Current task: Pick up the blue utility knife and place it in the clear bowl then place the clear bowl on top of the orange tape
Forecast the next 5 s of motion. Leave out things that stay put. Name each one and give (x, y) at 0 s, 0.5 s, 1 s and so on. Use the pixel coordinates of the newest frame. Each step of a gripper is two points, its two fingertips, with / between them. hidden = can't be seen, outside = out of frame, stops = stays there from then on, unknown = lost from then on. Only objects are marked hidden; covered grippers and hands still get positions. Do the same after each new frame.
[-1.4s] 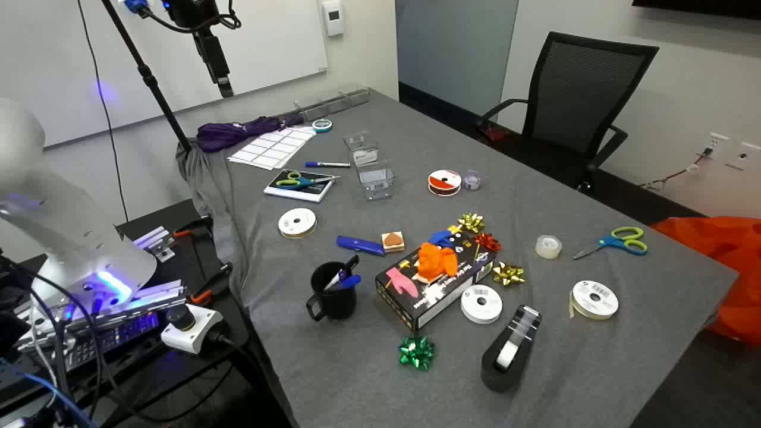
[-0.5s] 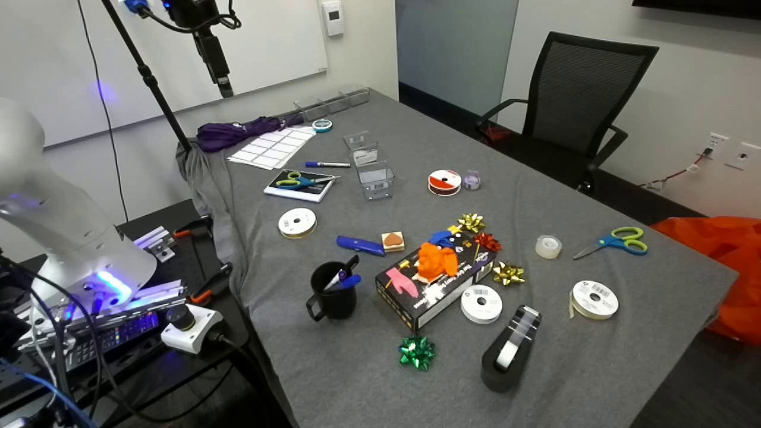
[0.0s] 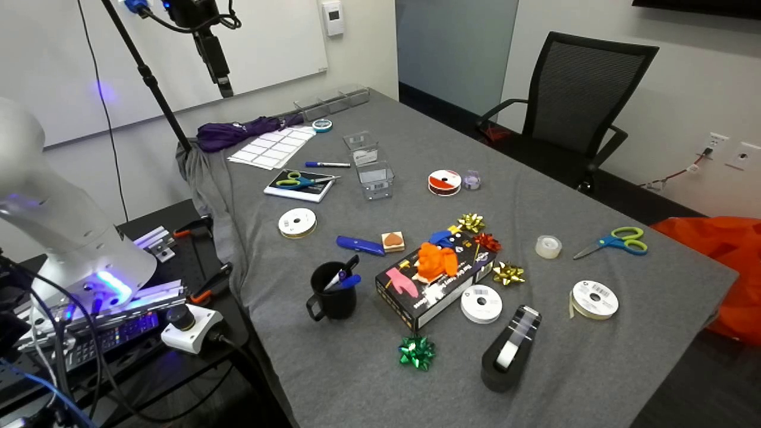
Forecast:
gripper: (230, 94)/(220, 81) (230, 94)/(220, 81) (231, 102)/(225, 90) (233, 152)/(240, 135) (236, 176)/(247, 155) (236, 176)/(248, 155) (236, 176)/(248, 155) (236, 176)/(248, 155) (236, 176)/(248, 155) (237, 175)/(248, 154) (254, 161)/(265, 137)

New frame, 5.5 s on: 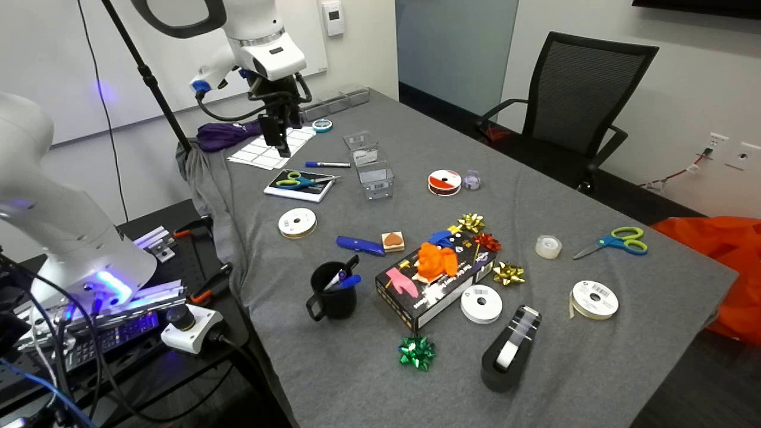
gripper: (287, 155)/(297, 129) (328, 161)/(341, 136) (342, 187)/(360, 166) (344, 196)/(362, 176) (345, 200)/(360, 178) (353, 224)/(366, 201) (362, 250)/(370, 227) (361, 264)/(368, 241) (360, 259)/(366, 242) (363, 253)/(366, 244) (363, 251)/(366, 241)

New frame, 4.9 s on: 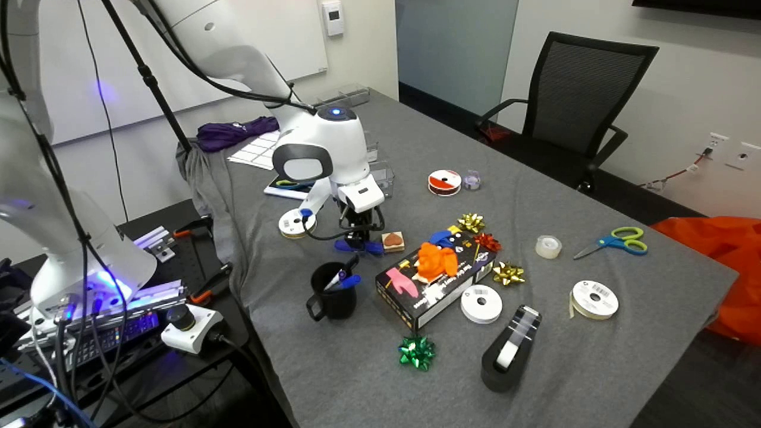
blue utility knife: (359, 246) (360, 245) (360, 245) (360, 245) (360, 246) (360, 246) (362, 244) (363, 242) (363, 240) (360, 231) (355, 212)
gripper: (363, 252)/(367, 243) (360, 233)/(364, 223) (355, 237)/(363, 217) (347, 249)/(357, 225) (345, 245)/(355, 221) (351, 244)/(362, 220) (356, 252)/(366, 229) (363, 248)/(368, 237) (366, 247)/(368, 242) (363, 241)/(365, 237) (356, 221)/(358, 216)

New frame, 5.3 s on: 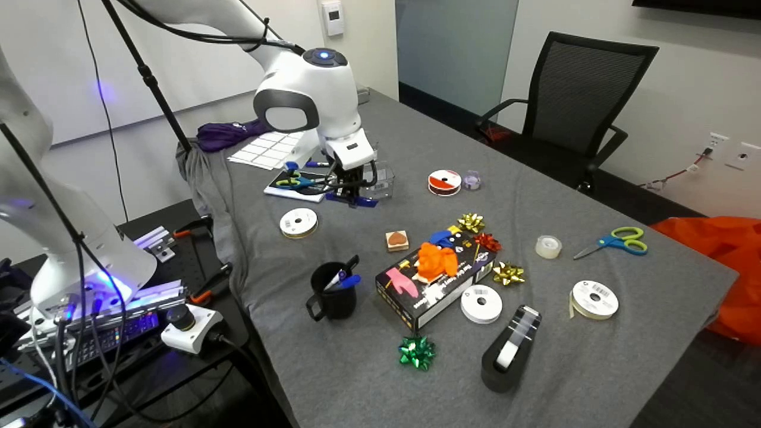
blue utility knife: (352, 200) (348, 162) (365, 133) (386, 157) (385, 167) (380, 173) (374, 179) stops
gripper: (354, 207)/(356, 202) (350, 168)/(352, 163) (369, 140)/(371, 135) (394, 162)/(396, 157) (390, 178)/(392, 173) (379, 172)/(382, 165) (376, 181)/(384, 161) (361, 178)/(372, 154) (350, 173)/(363, 150) (346, 176)/(360, 154) (354, 177)/(366, 155)

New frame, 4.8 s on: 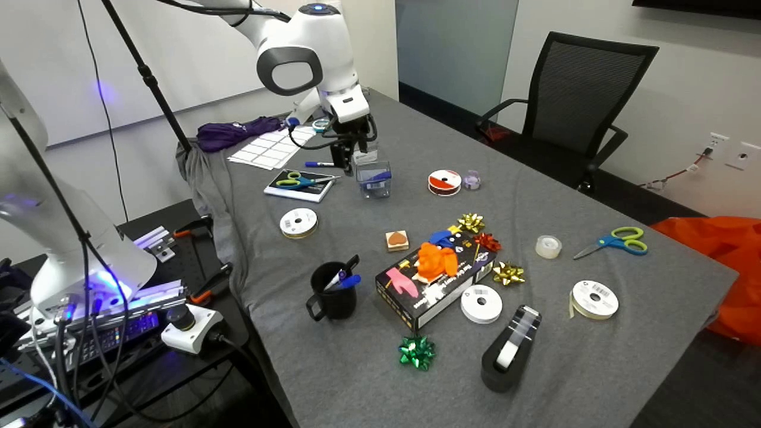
blue utility knife: (376, 178) (376, 178) (376, 178) (376, 179) (377, 180) (380, 183) (385, 180) (390, 156) (404, 136) (429, 140) (440, 160)
clear plastic bowl: (373, 180) (373, 180) (373, 180) (374, 180) (376, 181) (381, 183) (385, 181) (391, 157) (407, 134) (430, 138) (441, 158)
gripper: (351, 175)/(364, 153) (356, 186)/(367, 166) (363, 194)/(372, 174) (363, 199)/(372, 179) (365, 200)/(369, 190) (368, 194)/(368, 191) (371, 186)/(371, 185) (374, 164)/(375, 163) (388, 140)/(388, 139) (410, 139)/(411, 138) (419, 160)/(420, 159)

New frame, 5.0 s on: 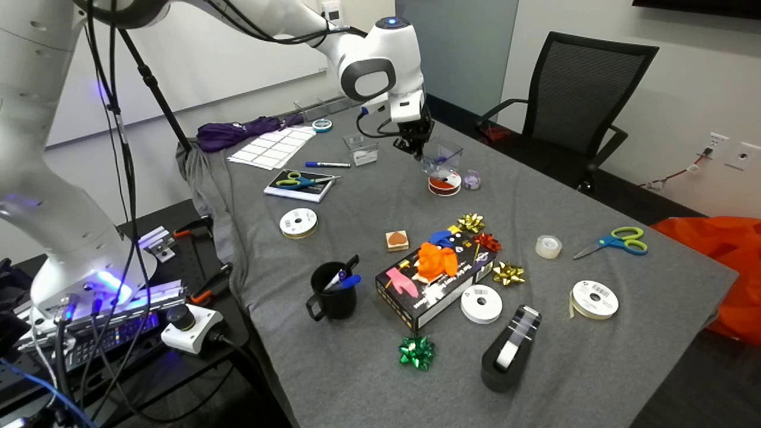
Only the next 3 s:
gripper: (419, 160)/(420, 159) (417, 169)/(418, 168) (421, 159)/(422, 158) (425, 159)/(427, 158) (423, 166)/(433, 160) (418, 161)/(440, 148) (414, 148)/(437, 131)

